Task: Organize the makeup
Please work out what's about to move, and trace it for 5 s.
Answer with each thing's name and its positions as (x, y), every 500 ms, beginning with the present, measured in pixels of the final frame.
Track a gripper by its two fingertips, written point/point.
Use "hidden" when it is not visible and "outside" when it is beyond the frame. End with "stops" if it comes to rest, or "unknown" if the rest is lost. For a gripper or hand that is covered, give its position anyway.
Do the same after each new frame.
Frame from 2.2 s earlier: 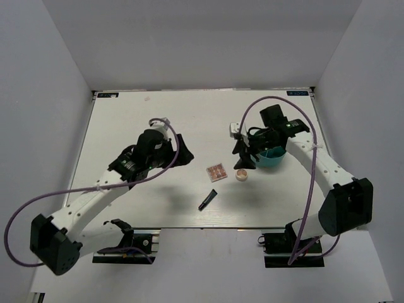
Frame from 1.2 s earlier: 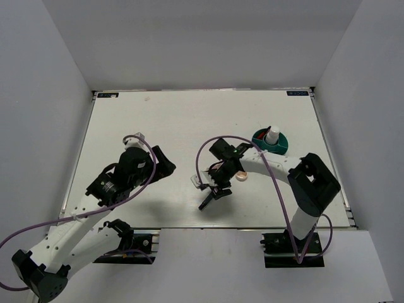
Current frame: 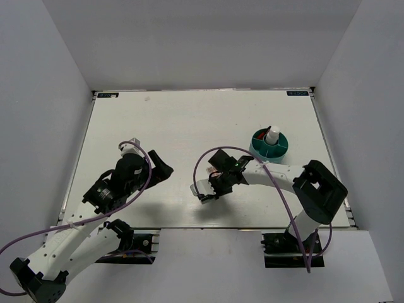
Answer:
robot's left gripper: (155, 176)/(171, 169) (157, 173)/(173, 166) (165, 169)/(182, 165) (170, 166)/(186, 164) (170, 168)/(186, 166) stops
robot's right gripper: (215, 194)/(214, 192) (234, 165)/(233, 162) (271, 136)/(272, 132) (306, 121)/(308, 118) (305, 122)/(305, 119) (299, 138)/(299, 136) (295, 141)/(296, 139) (293, 140)/(294, 138) (290, 139)/(291, 137) (289, 137)/(290, 135) (287, 136)/(288, 134)

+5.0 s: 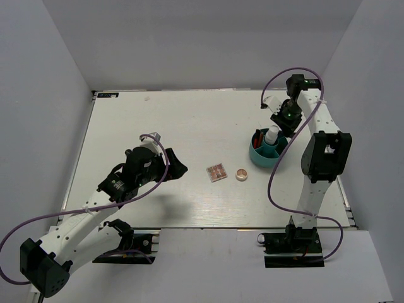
robot's left gripper: (170, 170)/(186, 168) (170, 169)/(186, 167) (170, 169)/(187, 167) (170, 169)/(187, 167) (172, 165)/(188, 163) (160, 158)/(179, 152) (132, 160)/(146, 153) (115, 164)/(133, 156) (122, 153)/(136, 147) (122, 159)/(136, 154) (126, 157)/(133, 154)
robot's right gripper: (287, 136)/(288, 134) (286, 137)/(288, 134) (283, 138)/(286, 134) (283, 127)/(289, 119) (294, 109)/(309, 98) (252, 120)/(253, 115) (223, 158)/(224, 151) (221, 164)/(223, 155) (223, 163)/(225, 154) (222, 159)/(224, 150) (224, 160)/(226, 151)

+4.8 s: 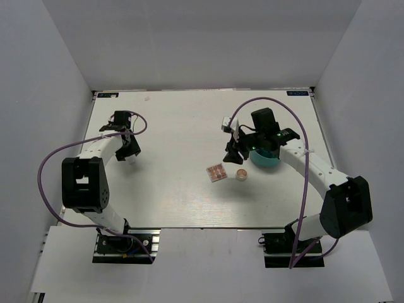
clear bottle with black cap: (130, 156) (134, 154) (171, 141) (218, 136) (250, 143) (259, 145) (259, 147) (260, 148) (260, 150) (263, 152) hidden
robot's left gripper: (125, 159)/(134, 155) (129, 155)/(137, 152) (163, 141)/(169, 140) (215, 136)/(220, 137) (247, 140)/(252, 142) (254, 143)/(259, 145) (255, 142)/(261, 144) (254, 147)/(260, 149) (253, 144)/(262, 147) (241, 120)/(250, 124) (197, 164)/(205, 165)
robot's right gripper: (223, 160)/(225, 150) (225, 161)/(227, 151) (234, 142)/(235, 140) (274, 104)/(274, 104) (294, 102)/(294, 102) (297, 105)/(297, 105) (297, 107)/(297, 107) (296, 107)/(296, 107) (296, 108)/(296, 108) (269, 129)/(274, 123) (251, 175)/(250, 164)

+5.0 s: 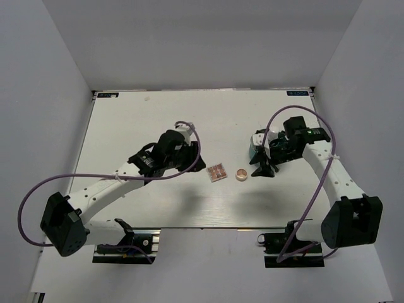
square eyeshadow palette: (217, 172) (217, 172) (217, 172) (217, 172) (217, 172) (217, 172) (217, 172) (217, 172) (217, 173) (212, 168) (236, 130)
robot's left gripper: (197, 164)/(205, 165) (180, 167)/(191, 166) (166, 177)/(177, 173) (159, 182)/(170, 178) (158, 185)/(170, 180) (158, 186)/(169, 181) (158, 186)/(169, 181) (158, 186)/(169, 181) (158, 186)/(169, 181) (157, 187)/(168, 182) (159, 183)/(170, 179)
robot's right gripper: (251, 175)/(250, 164) (230, 184)/(225, 166) (217, 179)/(212, 161) (214, 178)/(207, 161) (218, 179)/(210, 163) (219, 180)/(212, 164) (220, 180)/(212, 164) (219, 180)/(213, 164) (217, 181)/(211, 166) (213, 178)/(209, 165) (225, 130)/(230, 115)

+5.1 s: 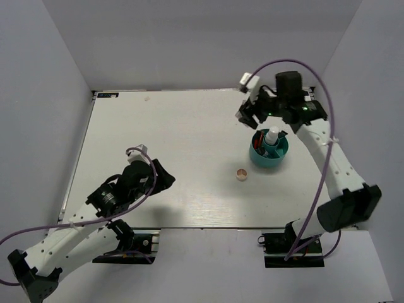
square eyeshadow palette: (244, 118) (288, 124) (285, 132) (281, 139) (281, 140) (281, 141) (279, 146) (278, 148) hidden hidden hidden
robot's left gripper: (163, 182)/(174, 178) (176, 172)/(188, 170) (179, 171)/(191, 169) (180, 172)/(191, 170) (181, 171)/(193, 170) (185, 171)/(197, 169) (188, 170)/(200, 169) (199, 168)/(203, 168) (200, 168)/(207, 167) (196, 167)/(204, 167) (193, 170)/(201, 169)
robot's right gripper: (239, 119)/(248, 104) (282, 121)/(295, 113) (282, 133)/(290, 124) (278, 142)/(284, 132) (278, 144)/(284, 134) (278, 147)/(284, 136) (279, 147)/(286, 134) (280, 145)/(280, 145) (253, 188)/(252, 168) (239, 181)/(240, 164) (239, 184)/(241, 167)

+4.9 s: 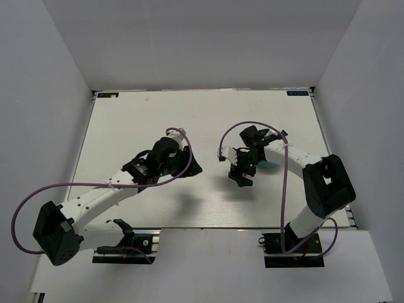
small round powder jar: (241, 175) (241, 175) hidden (262, 138) (276, 142) (286, 146) (285, 143) (283, 139) (282, 138) (281, 140) (281, 142)
robot's right gripper: (239, 185)/(241, 168) (240, 182)/(242, 167) (237, 178)/(239, 168) (245, 149)/(249, 137) (278, 145)/(288, 136) (286, 148)/(295, 142) (282, 145)/(289, 138) (279, 142)/(285, 134) (278, 143)/(285, 136) (277, 146)/(283, 139) (277, 146)/(283, 139)

